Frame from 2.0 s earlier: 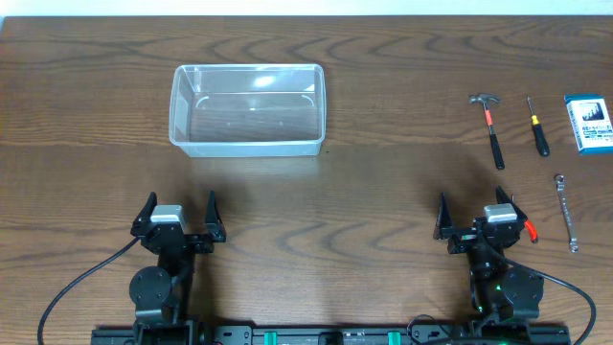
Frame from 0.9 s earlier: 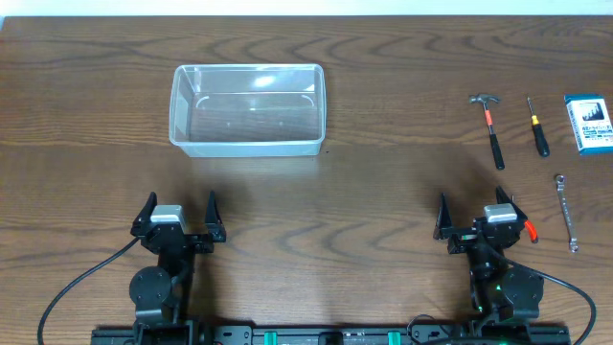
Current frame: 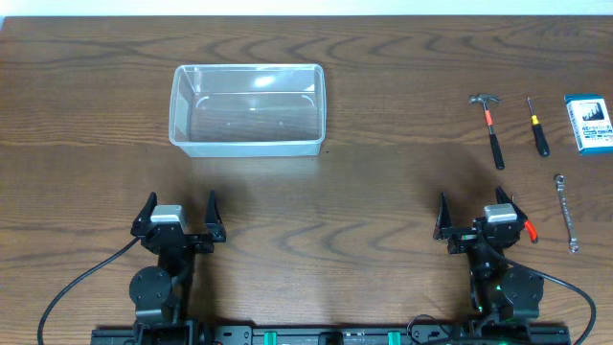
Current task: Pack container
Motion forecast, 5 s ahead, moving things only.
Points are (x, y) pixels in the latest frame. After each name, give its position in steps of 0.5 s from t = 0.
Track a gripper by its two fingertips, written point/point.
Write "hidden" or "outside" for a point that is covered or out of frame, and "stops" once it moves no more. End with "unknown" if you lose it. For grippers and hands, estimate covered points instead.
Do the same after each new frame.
robot's left gripper: (159, 193)/(210, 192) (159, 193)/(210, 192) (159, 193)/(210, 192) (185, 187)/(233, 197) (238, 203)/(268, 225) (232, 195)/(265, 205) (179, 139)/(229, 148) (104, 156)/(168, 150) (110, 160)/(172, 156) (108, 151)/(170, 146) (107, 151)/(170, 145)
robot's right gripper: (442, 194)/(495, 188) (442, 194)/(495, 188) (441, 194)/(494, 188) (425, 198)/(474, 183) (402, 218)/(437, 194) (410, 211)/(449, 192) (415, 192)/(454, 167) (415, 181)/(455, 182) (414, 157)/(467, 164) (376, 139)/(428, 139) (324, 125)/(373, 121)

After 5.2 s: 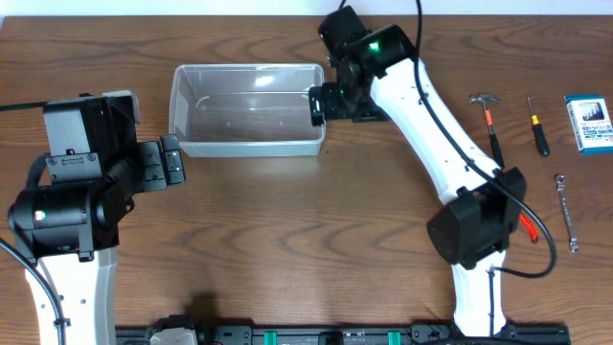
clear plastic container: (248, 110) (248, 110) (248, 110) (248, 110) (248, 110) (248, 110) (250, 109) (255, 109) (269, 120) (302, 129) (340, 138)
robot's left gripper: (109, 154)/(171, 149) (111, 158)/(173, 153) (114, 167)/(175, 161) (115, 173)/(175, 167) stops
robot's right gripper: (318, 118)/(364, 116) (306, 97)/(351, 98) (312, 110)/(356, 110) (313, 107)/(357, 105) (315, 118)/(358, 113) (318, 119)/(355, 116) (323, 115)/(342, 115) (330, 114)/(331, 114) (344, 124)/(345, 124) (391, 137)/(392, 137) (416, 141)/(416, 141)

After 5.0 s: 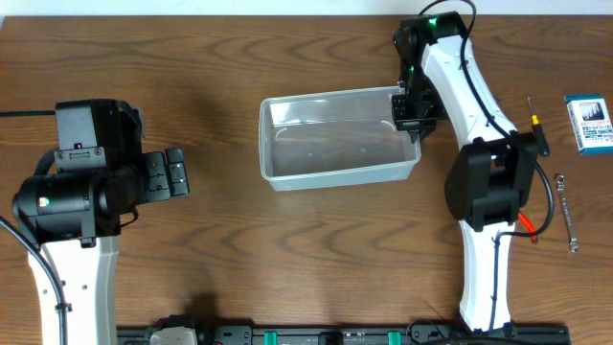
clear plastic container: (340, 138) (354, 155) (369, 162) (376, 161) (377, 159) (372, 159) stops
robot's right gripper: (416, 141)/(416, 141) (436, 163)/(438, 163) (439, 178)/(442, 178) (459, 177)/(463, 177) (447, 173)/(454, 173) (438, 171)/(445, 170) (436, 167)/(446, 165) (434, 163)/(445, 160) (432, 160)/(446, 154) (432, 158)/(445, 152) (431, 159)/(451, 150)

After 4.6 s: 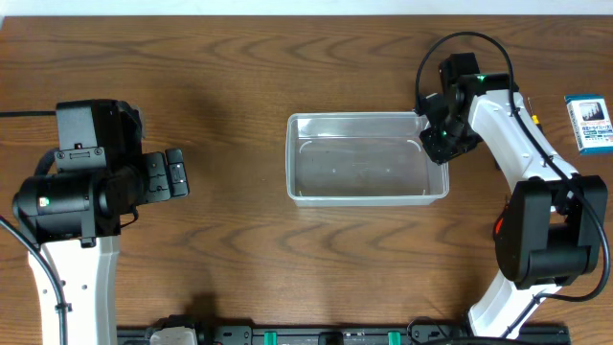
robot's right gripper: (432, 158)/(445, 152) (427, 161)/(456, 148) (424, 154)/(466, 140) (456, 123)/(506, 115) (479, 104)/(530, 96) (486, 121)/(533, 111) (477, 127)/(519, 118) (476, 117)/(518, 109) (473, 113)/(515, 106) stops

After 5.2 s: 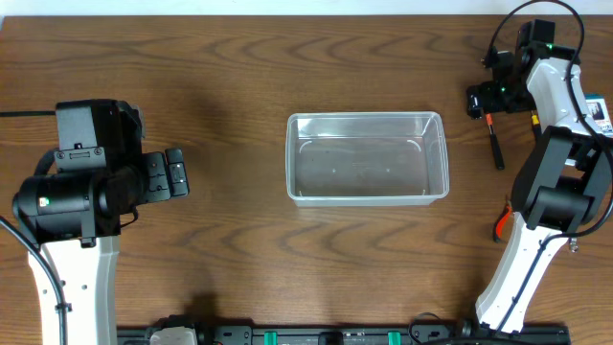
robot's right gripper: (470, 111)/(511, 106) (470, 111)/(511, 105) (469, 112)/(510, 107) (469, 113)/(509, 107) (468, 121)/(509, 117) (470, 121)/(511, 117) (469, 123)/(509, 119) (470, 119)/(509, 116) (478, 117)/(501, 116) (485, 117)/(494, 117) (488, 118)/(490, 118)

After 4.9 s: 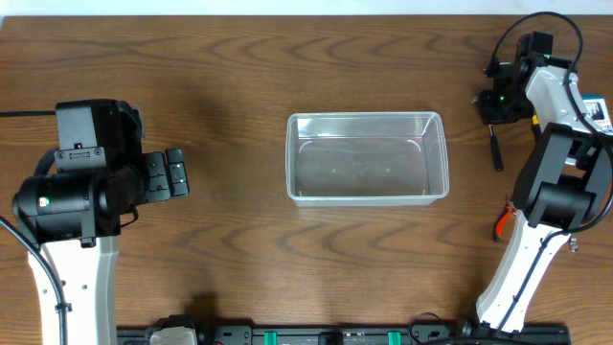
small hammer with black and orange handle: (491, 131) (508, 102) (470, 76) (411, 100) (351, 125) (352, 138) (352, 150) (326, 163) (324, 173) stops
robot's right gripper: (488, 119)/(490, 119) (504, 86)/(506, 85) (456, 62)/(459, 61) (364, 88)/(366, 85) (335, 121)/(336, 119) (340, 141)/(341, 139) (337, 148)/(338, 146) (335, 153)/(337, 149) (337, 152)/(339, 147) (324, 131)/(343, 98) (361, 86)/(410, 55)

